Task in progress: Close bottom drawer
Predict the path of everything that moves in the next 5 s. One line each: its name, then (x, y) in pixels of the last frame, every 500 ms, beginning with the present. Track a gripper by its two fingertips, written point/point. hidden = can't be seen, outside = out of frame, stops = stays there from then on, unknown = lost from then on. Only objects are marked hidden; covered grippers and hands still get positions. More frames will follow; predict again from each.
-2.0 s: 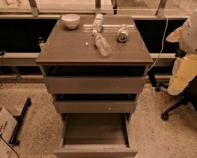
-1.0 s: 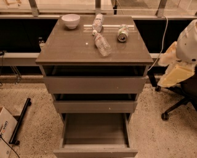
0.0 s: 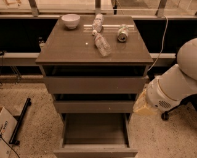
robot gripper with yellow fingers: (134, 107)/(134, 112) (132, 109)/(132, 114) (126, 116)/(127, 120) (122, 122)/(123, 126) (119, 126)/(119, 129) (117, 128)/(117, 131) (115, 130)/(115, 133) (113, 133)/(112, 136) (110, 136)/(110, 139) (108, 138)/(108, 141) (107, 140)/(106, 142)

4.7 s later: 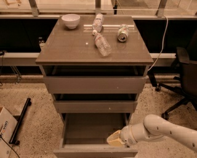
robot gripper with yellow fingers: (107, 139)/(107, 141) (106, 140)/(106, 143) (105, 142)/(105, 144) (105, 144)/(105, 147) (106, 145)/(106, 148) (107, 147)/(107, 149) (107, 148)/(107, 150) (106, 149)/(106, 151) (107, 150)/(107, 152) (108, 151)/(108, 153) (109, 152)/(109, 155)

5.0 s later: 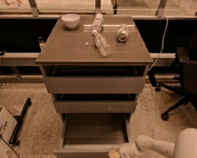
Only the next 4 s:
grey cabinet drawer: (96, 135) (96, 132) (96, 131) (96, 129) (96, 125) (96, 121) (96, 118) (96, 116) (96, 116)
robot gripper with yellow fingers: (109, 152)/(109, 155) (109, 152)/(108, 155) (107, 151)/(107, 154) (105, 149)/(105, 152) (104, 144)/(104, 146) (102, 139)/(102, 141) (101, 136)/(101, 138) (102, 133)/(102, 135) (102, 129)/(102, 131)

